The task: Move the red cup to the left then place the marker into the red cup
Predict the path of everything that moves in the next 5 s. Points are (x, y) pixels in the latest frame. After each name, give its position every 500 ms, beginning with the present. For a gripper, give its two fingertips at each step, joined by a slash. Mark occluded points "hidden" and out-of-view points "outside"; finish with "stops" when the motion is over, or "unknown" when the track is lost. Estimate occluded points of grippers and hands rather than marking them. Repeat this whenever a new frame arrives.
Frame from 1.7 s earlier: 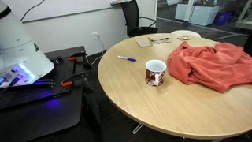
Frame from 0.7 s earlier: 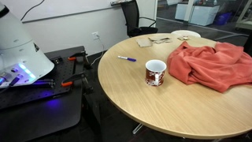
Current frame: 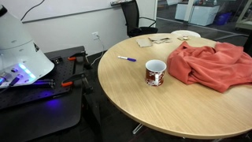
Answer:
red and white patterned mug: (156, 73) (156, 73) (156, 73) (156, 73) (156, 73) (156, 73) (156, 73) (156, 73) (156, 73) (156, 73) (157, 68)
gripper: outside (150, 5)/outside (154, 21)/(152, 14) (155, 24)/(153, 17) (154, 41)/(153, 34) (157, 49)/(156, 42) (159, 57)/(158, 49) (158, 63)/(157, 55) (158, 68)/(157, 59) (158, 70)/(158, 65) (158, 67)/(158, 66)

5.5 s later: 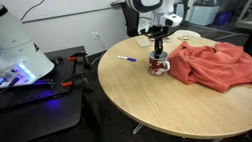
red and white patterned mug: (159, 63) (156, 51) (154, 47) (154, 48) (152, 52) stops
gripper: (157, 59)/(157, 59) (154, 47)/(154, 47) (151, 44)/(150, 43) (151, 45)/(150, 45) (149, 49)/(148, 48) (150, 50)/(148, 48) (153, 46)/(148, 41) (148, 40)/(143, 35) (134, 38)/(132, 32) (128, 39)/(130, 34) (125, 47)/(128, 42)

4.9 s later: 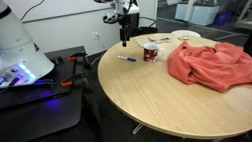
white marker with purple cap: (127, 59) (127, 59) (127, 59) (127, 59) (127, 59) (130, 52) (133, 46) (137, 39) (147, 32) (154, 34) (162, 36)
gripper: (125, 46)/(128, 41) (128, 53)/(130, 47) (131, 56)/(133, 50) (132, 58)/(134, 52) (131, 62)/(133, 56) (132, 61)/(133, 59) (134, 55)/(134, 54) (142, 40)/(142, 39) (153, 33)/(153, 32) (164, 30)/(164, 29) (172, 35)/(172, 34)

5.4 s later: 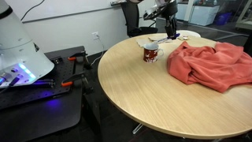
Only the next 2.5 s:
white marker with purple cap: (168, 38) (164, 44) (160, 46) (153, 48) (149, 49) (149, 49)
gripper: (174, 40)/(175, 39) (171, 46)/(171, 46) (167, 46)/(168, 45) (166, 42)/(168, 39) (164, 33)/(167, 29) (160, 26)/(164, 22)

